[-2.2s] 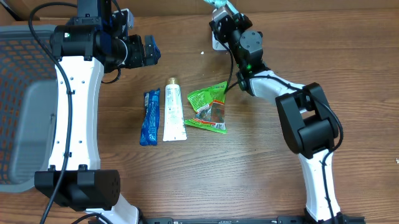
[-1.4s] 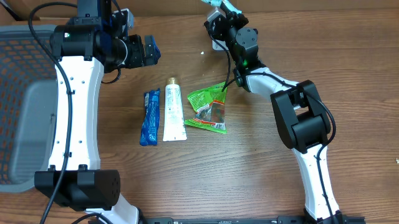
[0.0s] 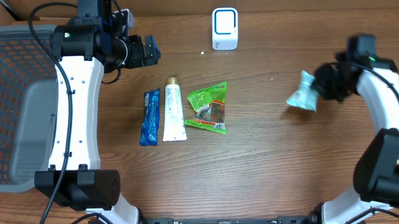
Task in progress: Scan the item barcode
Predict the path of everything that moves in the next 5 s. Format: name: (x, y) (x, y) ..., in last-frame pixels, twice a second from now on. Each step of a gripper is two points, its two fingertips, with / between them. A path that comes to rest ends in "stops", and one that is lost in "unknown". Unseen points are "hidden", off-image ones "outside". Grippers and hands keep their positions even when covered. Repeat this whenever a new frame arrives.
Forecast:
teal packet: (304, 93) (319, 110) stops
green snack bag: (209, 108) (209, 108) (209, 108) (208, 109) (206, 108) (217, 96) (228, 70) (245, 42) (233, 16) (206, 4) hidden
robot's right gripper: (313, 88)/(314, 88) (316, 89)/(329, 113) (250, 63)/(271, 73) (210, 98)/(232, 101) (202, 112)/(210, 116) (236, 112)/(236, 112) (237, 72)/(237, 72) (252, 49)/(252, 50) (247, 15)/(247, 15) outside outside

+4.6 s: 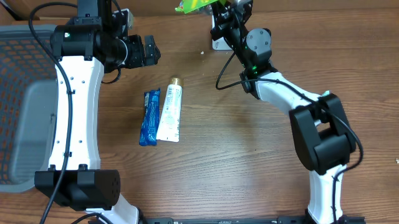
green snack bag: (201, 2) hidden hidden (207, 4) (210, 6) (208, 18) (227, 40) (282, 66) (315, 77) stops
robot's right gripper: outside outside (215, 1)/(215, 1) (215, 0)/outside outside (211, 15)/(211, 15) (221, 38)/(221, 38) (306, 66)/(306, 66) (308, 57)/(326, 79) (199, 67)/(222, 73) (171, 92)/(190, 97)

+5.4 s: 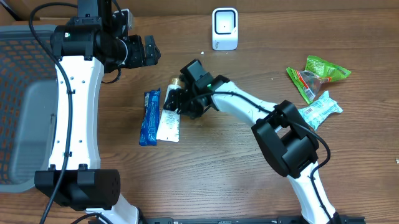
white tube with gold cap: (171, 111) (168, 113) (203, 112) (218, 88) (235, 61) (247, 47) (257, 17) (255, 46) (259, 71) stops
robot's right gripper: (165, 109)/(182, 113) (171, 117)/(171, 117) (207, 116)/(207, 116) (224, 94)/(224, 94) (245, 69)/(245, 69) (246, 62)/(246, 62) (264, 18)/(264, 18) (241, 19)/(241, 19) (244, 60)/(271, 59) (259, 56)/(276, 72) (254, 62)/(267, 78)

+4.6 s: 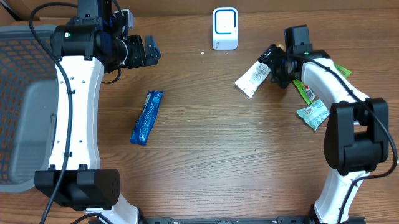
white tube with gold cap: (259, 71) (258, 68) (255, 69) (244, 68) (230, 45) (233, 30) (231, 17) (237, 21) (246, 19) (249, 24) (279, 49)
robot's right gripper: (260, 59)/(274, 76) (253, 62)/(264, 76) (252, 71)/(255, 73) (239, 64)/(241, 64) (224, 50)/(226, 51) (228, 31)/(231, 30) (235, 15)/(238, 13) (244, 24)/(246, 22) (251, 22)/(253, 20) (242, 20)/(245, 18) (297, 42)/(301, 43)

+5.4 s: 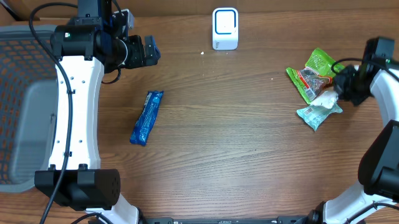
blue snack bar wrapper: (147, 118) (147, 118) (147, 118) (147, 118) (146, 118) (155, 117) (177, 103) (201, 85) (222, 76) (232, 68) (236, 61)
robot's left gripper: (125, 61)/(157, 55) (125, 61)/(157, 55) (125, 59)/(157, 52) (91, 57)/(124, 46) stops
robot's right gripper: (336, 87)/(339, 90) (316, 50)/(329, 74) (222, 62)/(245, 74) (152, 94)/(173, 98) (147, 100)/(165, 103) (153, 101)/(155, 101) (190, 89)/(191, 89) (209, 61)/(209, 62) (227, 59)/(228, 59) (242, 49)/(242, 49) (248, 38)/(248, 38)

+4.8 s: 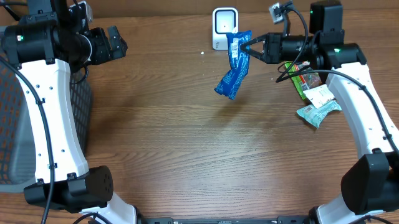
blue snack bar wrapper: (235, 65) (237, 55) (243, 22) (248, 19) (247, 19) (246, 19) (241, 23) (250, 45) (289, 68) (314, 84) (318, 88)
robot's right gripper: (242, 46)/(243, 46) (241, 38)/(242, 38) (244, 20)/(245, 20) (235, 15)/(235, 14) (230, 17)/(230, 16) (235, 16)/(235, 16) (230, 19)/(230, 18) (228, 37)/(228, 37) (242, 62)/(243, 62) (335, 66)/(346, 74) (335, 56)/(361, 69)

